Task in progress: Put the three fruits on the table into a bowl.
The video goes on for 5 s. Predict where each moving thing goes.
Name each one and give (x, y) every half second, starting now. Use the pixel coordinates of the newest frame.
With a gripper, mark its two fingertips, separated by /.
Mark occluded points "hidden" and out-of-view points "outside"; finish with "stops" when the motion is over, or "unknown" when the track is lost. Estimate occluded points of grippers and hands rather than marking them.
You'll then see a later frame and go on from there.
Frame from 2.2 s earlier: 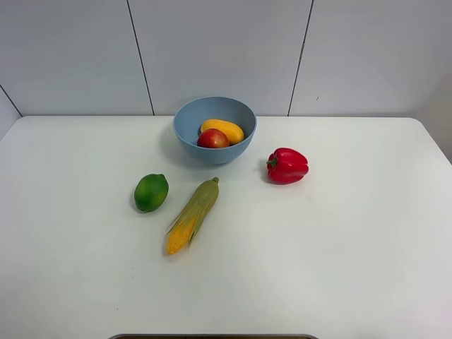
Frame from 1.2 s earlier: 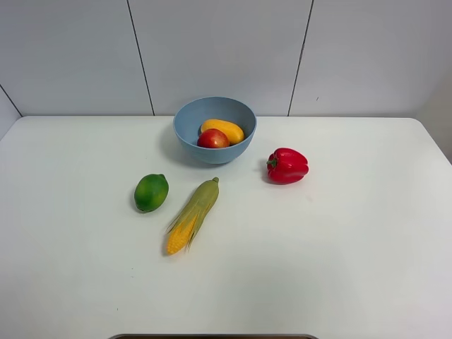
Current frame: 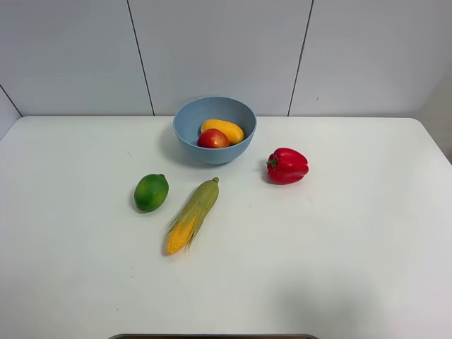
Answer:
black robot gripper: outside outside outside outside outside outside outside (26, 143)/(0, 133) (71, 141)/(42, 131) (116, 146)/(81, 128) (142, 160)/(102, 138)

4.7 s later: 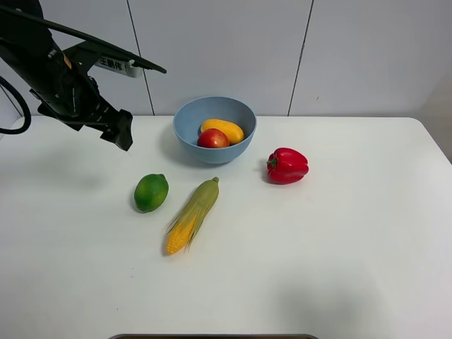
green lime: (151, 193) (151, 193) (151, 193) (151, 193) (151, 193) (151, 193) (151, 193) (148, 191) (146, 191) (146, 191) (143, 184)
black robot gripper: (127, 149)/(90, 127) (147, 167)/(107, 147) (157, 186)/(118, 166) (163, 196)/(125, 176) (166, 203)/(129, 184) (167, 209)/(131, 189) (167, 210)/(132, 191) (163, 208)/(134, 190) (161, 206)/(136, 189) (161, 206)/(136, 189) (158, 199)/(132, 182)

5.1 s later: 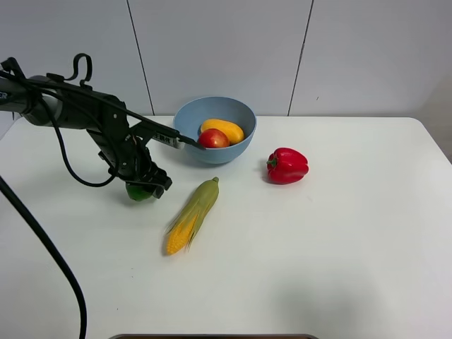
green lime: (142, 182) (136, 144) (151, 99) (165, 53) (179, 62) (192, 86) (204, 105) (203, 120) (196, 134) stops
black robot gripper: (157, 197)/(131, 180) (155, 161)/(123, 143) (169, 116)/(137, 98) (184, 72)/(152, 53) (196, 80)/(167, 63) (207, 102)/(181, 87) (217, 120)/(194, 107) (219, 127)/(195, 112) (218, 129)/(192, 114) (212, 114)/(183, 98) (197, 80)/(163, 63)

